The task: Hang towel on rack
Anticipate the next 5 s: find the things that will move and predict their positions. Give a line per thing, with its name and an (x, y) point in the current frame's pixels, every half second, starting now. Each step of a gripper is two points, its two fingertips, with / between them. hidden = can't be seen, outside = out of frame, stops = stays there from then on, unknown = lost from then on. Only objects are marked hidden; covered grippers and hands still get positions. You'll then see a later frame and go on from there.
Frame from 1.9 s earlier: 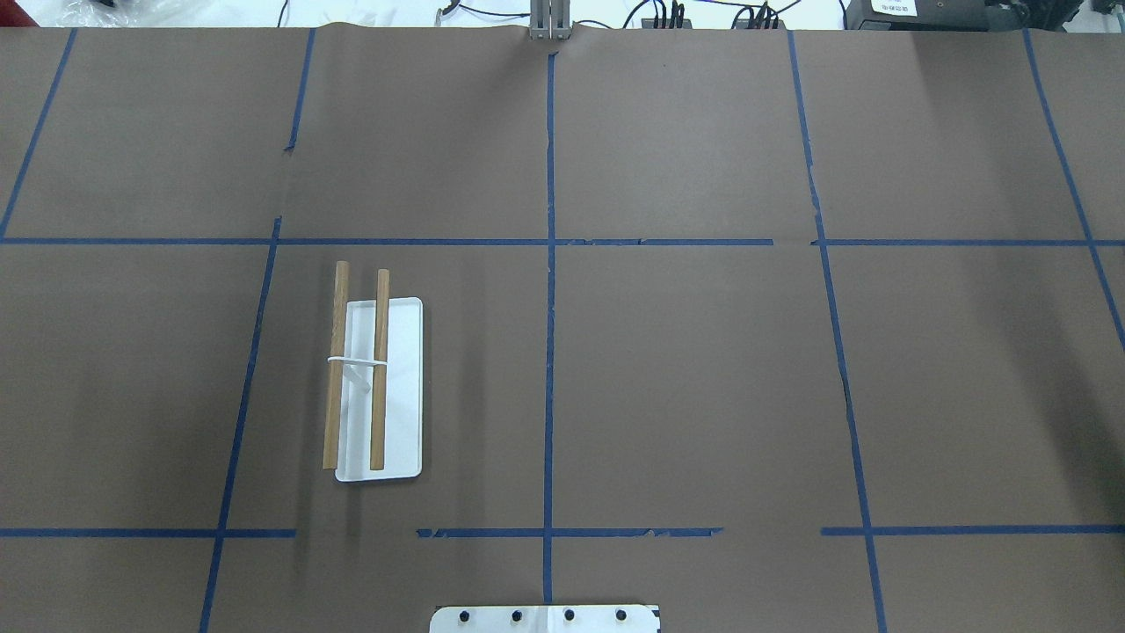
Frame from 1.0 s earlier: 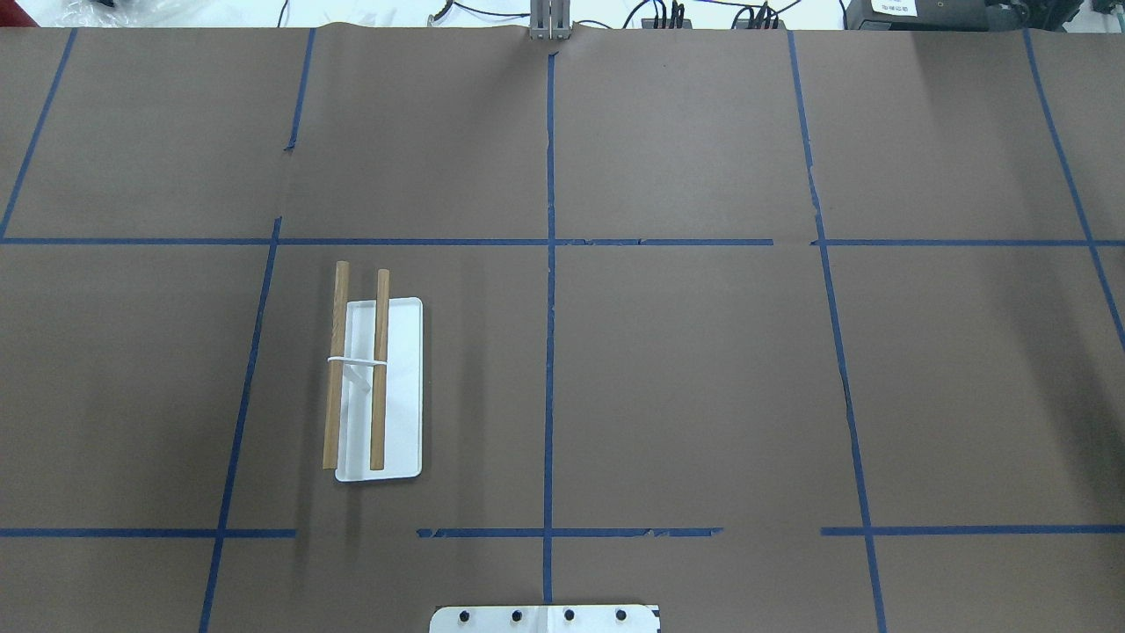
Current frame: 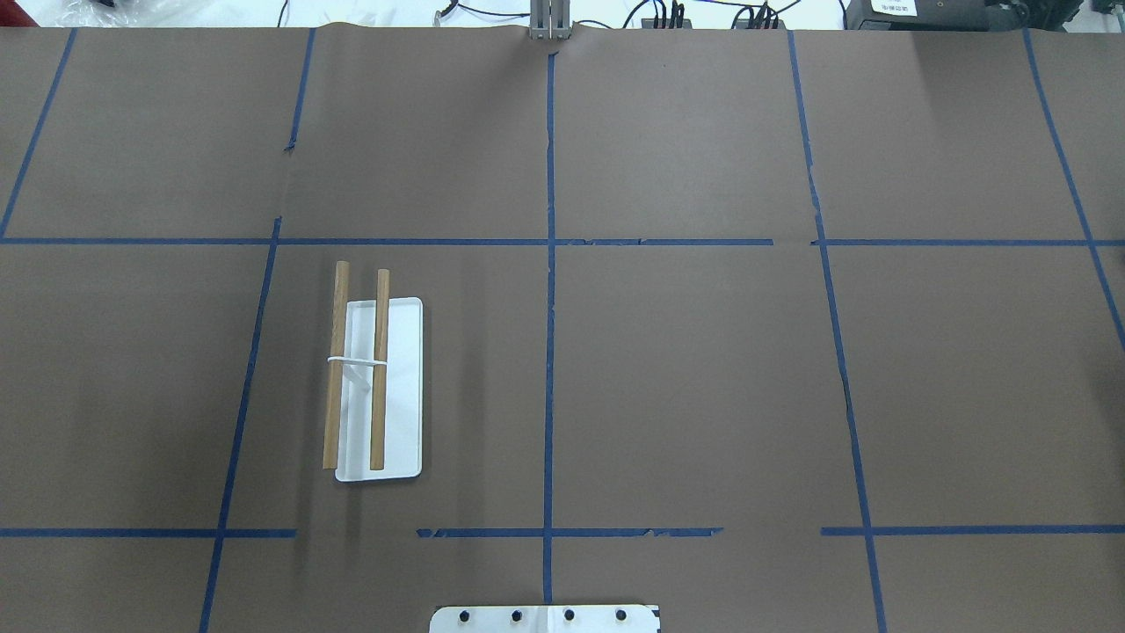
purple towel: hidden hidden hidden hidden hidden hidden (1100, 323) (977, 273) (825, 241) (651, 276) (595, 296)
robot's left gripper: outside outside outside outside outside outside outside outside (119, 160)/(178, 135) (289, 198)/(346, 145) (408, 259)/(461, 197)
robot's right gripper: outside outside outside outside outside outside outside (1065, 232)/(1066, 232) (859, 197)/(860, 197) (667, 239)/(669, 239) (593, 263)/(595, 263)

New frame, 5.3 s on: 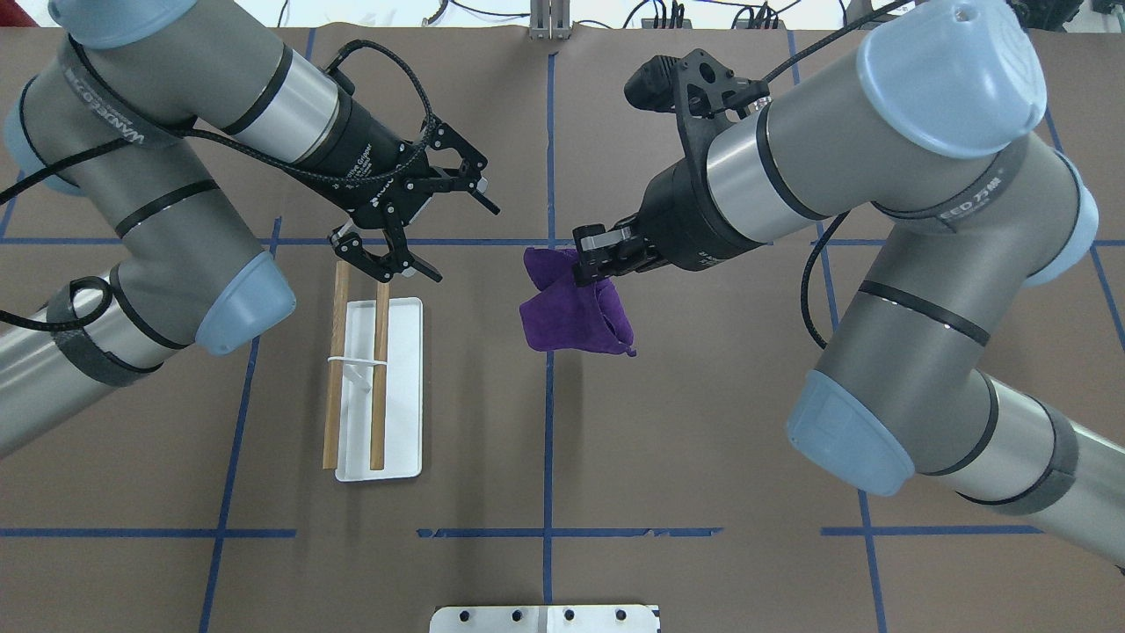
purple towel: (575, 306) (548, 315) (547, 315) (547, 323) (497, 341) (416, 348) (350, 341) (352, 349) (359, 355) stops
robot's left gripper: (440, 272)/(493, 212) (470, 278)/(519, 222) (498, 279)/(523, 253) (514, 269)/(516, 268) (473, 278)/(474, 277) (380, 294)/(381, 293) (238, 289)/(239, 289) (208, 300)/(210, 299) (184, 314)/(219, 287) (122, 299)/(176, 283) outside/(27, 254)
robot's right gripper: (576, 276)/(578, 276) (551, 284)/(553, 283) (548, 284)/(550, 283) (551, 285)/(555, 284) (604, 301)/(655, 293) (692, 286)/(762, 283) (722, 278)/(791, 277) (732, 276)/(801, 276) (780, 280)/(848, 283) (912, 272)/(981, 270) (1060, 252)/outside

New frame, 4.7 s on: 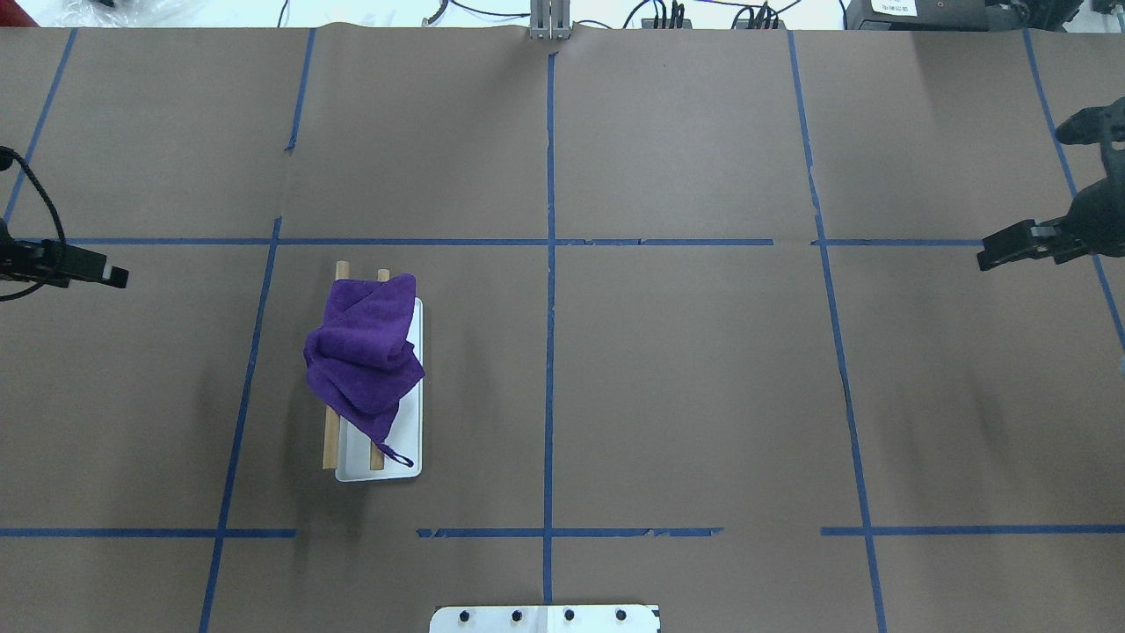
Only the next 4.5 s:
robot's left gripper: (69, 278)/(123, 279) outside outside outside outside outside outside outside outside outside
robot's right gripper: (976, 264)/(1045, 257) (1120, 255)/outside outside outside outside outside outside (1123, 217)/outside outside outside

